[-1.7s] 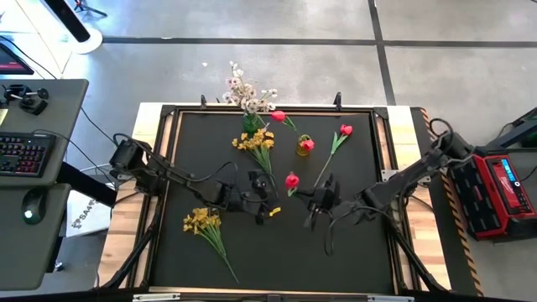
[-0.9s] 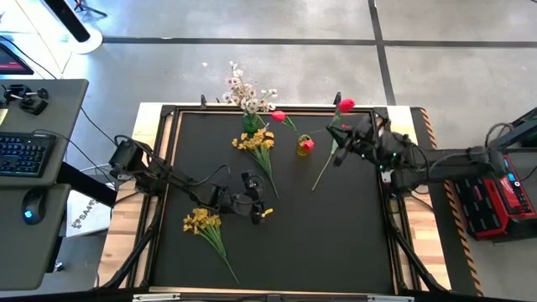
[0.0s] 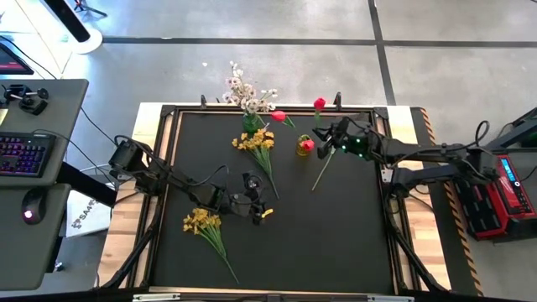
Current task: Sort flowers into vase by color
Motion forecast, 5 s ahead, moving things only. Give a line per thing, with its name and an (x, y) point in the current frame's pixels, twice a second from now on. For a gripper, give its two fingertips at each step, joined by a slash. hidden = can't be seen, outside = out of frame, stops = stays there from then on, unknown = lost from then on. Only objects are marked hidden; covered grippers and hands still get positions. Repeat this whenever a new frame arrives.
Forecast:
red tulip: (316, 120) (319, 129) (318, 137) (316, 144) stops
yellow flower bunch: (211, 236) (211, 236) (211, 236) (211, 236) (211, 235) (212, 235) (213, 234) (202, 201) (199, 194) (203, 193) (222, 190)
left gripper: (268, 192)/(271, 204) (265, 192)/(267, 205) (251, 190)/(252, 204) (235, 187)/(235, 203) (221, 203)/(216, 219) (208, 222)/(197, 238) (215, 232)/(202, 246) (207, 213)/(203, 217) (206, 213)/(203, 217) (210, 208)/(207, 212) (217, 200)/(218, 203)
right gripper: (312, 131)/(314, 128) (319, 133)/(320, 129) (323, 145)/(325, 137) (327, 159)/(330, 146) (327, 184)/(329, 169) (326, 209)/(327, 195) (325, 222)/(325, 208) (324, 221)/(325, 207) (323, 218)/(325, 204) stops

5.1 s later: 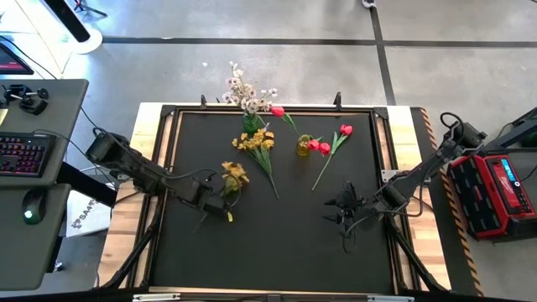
yellow flower bunch: (224, 190) (244, 185) (239, 174) (227, 133) (227, 115) (229, 110) (238, 110) (241, 113) (241, 111) (241, 105) (241, 100)
left gripper: (218, 199)/(219, 202) (235, 195)/(236, 198) (236, 186)/(236, 190) (237, 143)/(237, 147) (234, 126)/(236, 128) (236, 118)/(238, 120) (239, 114)/(241, 117) (238, 117)/(240, 120) (238, 116)/(240, 118) (241, 111)/(243, 113) (242, 106)/(244, 109)
right gripper: (322, 216)/(323, 203) (321, 216)/(322, 202) (315, 221)/(318, 206) (311, 218)/(315, 205) (310, 215)/(314, 203) (309, 214)/(314, 201) (309, 212)/(313, 200) (307, 211)/(311, 200) stops

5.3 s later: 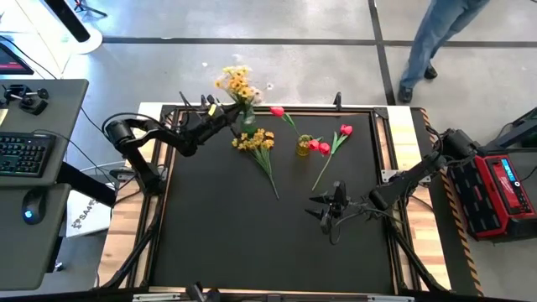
left gripper: (242, 104)/(243, 107) (241, 107)/(245, 113) (240, 108)/(248, 115) (241, 108)/(250, 119) (236, 106)/(245, 120) (230, 108)/(238, 124) (225, 112)/(231, 128) (222, 117)/(226, 134) (228, 131)/(230, 146) (236, 131)/(237, 146) (242, 130)/(244, 146)

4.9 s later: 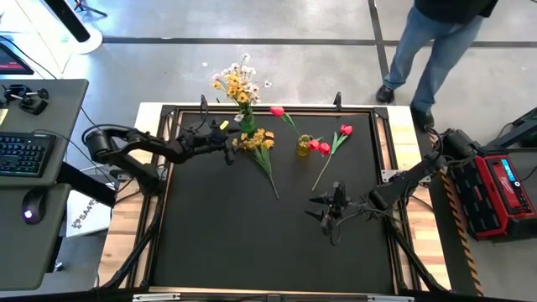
yellow flower bunch: (237, 98) (237, 98) (237, 98) (237, 98) (237, 98) (238, 99) (239, 99) (240, 100) (227, 111) (213, 122) (210, 125)
green glass vase: (248, 122) (248, 122) (248, 122) (248, 122) (248, 122) (248, 122) (248, 122) (248, 122) (234, 134) (220, 145) (217, 148)
white flower bunch: (243, 88) (243, 88) (243, 88) (243, 88) (243, 88) (243, 88) (243, 88) (243, 87) (228, 99) (214, 110) (210, 113)
left gripper: (242, 129)/(243, 145) (244, 132)/(246, 148) (246, 133)/(249, 148) (241, 125)/(246, 139) (229, 112)/(239, 125) (231, 110)/(242, 122) (236, 110)/(247, 121) (242, 110)/(252, 121) (228, 121)/(238, 132) (215, 132)/(224, 143) (211, 136)/(220, 147)

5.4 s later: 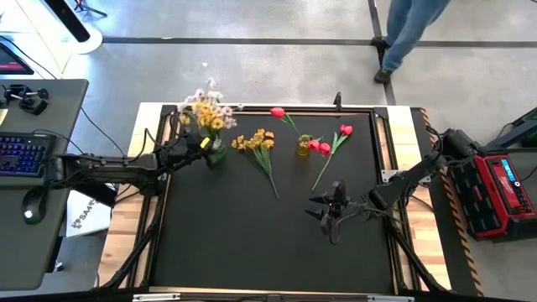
red tulip: (333, 152) (333, 152) (333, 152) (333, 152) (333, 152) (333, 152) (333, 152) (333, 152) (333, 154) (332, 155) (327, 163)
left gripper: (210, 138)/(219, 148) (210, 139)/(220, 151) (210, 139)/(220, 153) (210, 139)/(219, 156) (208, 142)/(215, 159) (214, 153)/(220, 169) (220, 165)/(226, 178) (224, 170)/(229, 184) stops
right gripper: (304, 210)/(309, 199) (304, 210)/(309, 199) (304, 210)/(309, 199) (304, 212)/(309, 200) (305, 211)/(309, 200) (310, 207)/(312, 195) (315, 203)/(316, 191) (311, 204)/(315, 192) (321, 213)/(323, 198) (313, 194)/(321, 183) (315, 193)/(321, 186)

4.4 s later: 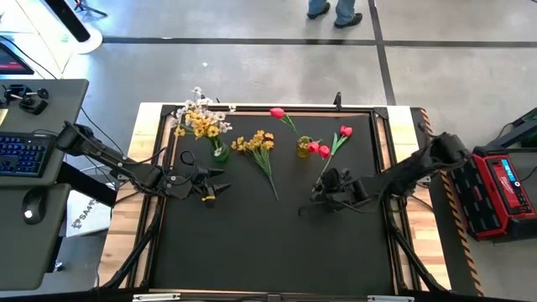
red tulip: (333, 154) (328, 162) (323, 170) (321, 173) (321, 172) (325, 175) (330, 185) (321, 210) (306, 222) (300, 224) (299, 227)
left gripper: (225, 171)/(231, 185) (225, 171)/(231, 185) (225, 171)/(231, 185) (225, 171)/(231, 185) (225, 171)/(231, 185) (225, 171)/(231, 185) (232, 178)/(234, 196) (252, 200)/(251, 221) (279, 206)/(274, 230) (296, 211)/(286, 235) (298, 217)/(289, 237)
right gripper: (312, 195)/(321, 183) (315, 194)/(321, 185) (317, 193)/(321, 188) (317, 182)/(321, 179) (318, 177)/(322, 174) (323, 180)/(326, 177) (326, 182)/(328, 179) (318, 211)/(319, 208) (303, 223)/(303, 219) (298, 224)/(298, 221) (297, 226)/(296, 223)

